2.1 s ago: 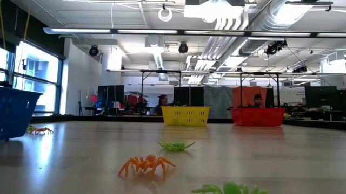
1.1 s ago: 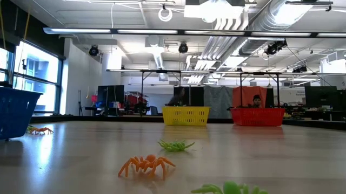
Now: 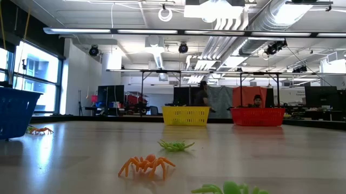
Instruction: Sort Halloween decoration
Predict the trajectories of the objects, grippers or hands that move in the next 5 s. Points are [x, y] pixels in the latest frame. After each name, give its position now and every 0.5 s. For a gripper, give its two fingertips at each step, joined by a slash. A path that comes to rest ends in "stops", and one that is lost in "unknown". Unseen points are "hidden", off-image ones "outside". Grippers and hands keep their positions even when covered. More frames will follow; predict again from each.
green toy spider: [176, 146] [176, 146] [176, 146] [176, 146] [176, 146] [176, 146] [176, 146] [175, 146] [167, 144] [160, 142] hidden
robot's right gripper: outside outside outside outside [273, 18]/[270, 35] [207, 90]/[203, 100] [190, 112]/[182, 115] [181, 132]/[174, 133] [173, 153]/[169, 152] [170, 154]/[170, 154] [177, 95]/[177, 95]

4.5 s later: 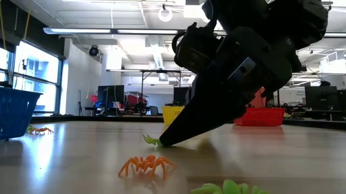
green toy spider: [160, 142] hidden hidden hidden hidden hidden hidden hidden [179, 122] stops
robot's left gripper: outside outside outside outside outside outside outside outside [195, 47]/[195, 47] [183, 87]/[183, 87] [187, 108]/[188, 108]
robot's right gripper: [170, 154]/[170, 154] [177, 95]/[177, 95] [192, 2]/[192, 2] outside outside outside outside outside [234, 26]/[236, 26] [261, 55]/[263, 55] [260, 57]/[262, 57]

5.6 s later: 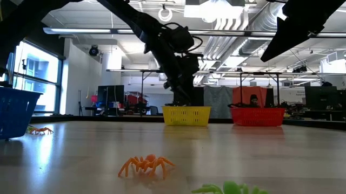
orange toy spider: [147, 165] [147, 165] [147, 165] [147, 165] [147, 165] [147, 165] [146, 166] [151, 161] [161, 151] [158, 155] [164, 150]
robot's left gripper: [191, 102]/[195, 101] [184, 51]/[185, 45] outside outside outside [146, 109]/[140, 109] [170, 122]/[167, 121] [161, 164]/[155, 171] [153, 172]/[149, 183] [168, 147]/[165, 156] [173, 141]/[170, 149]
robot's right gripper: [262, 61]/[264, 60] [263, 62]/[266, 63] [240, 44]/[240, 55] [268, 126]/[252, 142] outside/[299, 164] outside outside outside outside outside outside

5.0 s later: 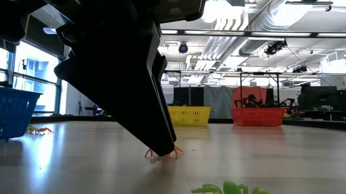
robot's left gripper: [173, 141]/[170, 149] [166, 140]/[162, 149] [147, 164]/[145, 173] [149, 162]/[149, 162] [170, 42]/[170, 42] [38, 5]/[38, 5] outside outside outside outside outside

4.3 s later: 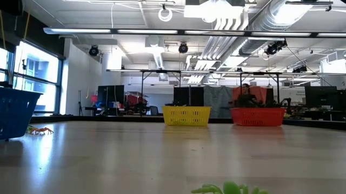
green toy spider: [230, 189] [230, 189] [230, 189] [230, 189] [230, 189] [230, 189] [240, 190] [274, 189] [296, 189] stops
robot's left gripper: outside outside outside outside outside [206, 121]/[205, 115] [211, 148]/[202, 140] outside [253, 189]/outside [283, 142]/[291, 149] [311, 142]/[329, 151]

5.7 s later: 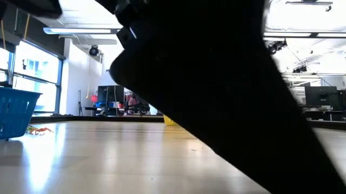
green toy spider: hidden [275, 182] [292, 50] [233, 26] [215, 70] [195, 89] [183, 96] [177, 105] [178, 110] [180, 121] [180, 121]
robot's left gripper: outside outside [298, 30]/[298, 30] [236, 14]/[236, 14] [217, 66]/[217, 66] [192, 85]/[192, 85] [186, 88]/[186, 88] [176, 103]/[176, 103] [177, 102]/[178, 102] [180, 73]/[181, 71] outside
robot's right gripper: outside outside outside outside outside outside [328, 53]/[317, 50] [327, 50]/[316, 47] [329, 49]/[317, 47] [322, 48]/[312, 45] [261, 41]/[261, 38]

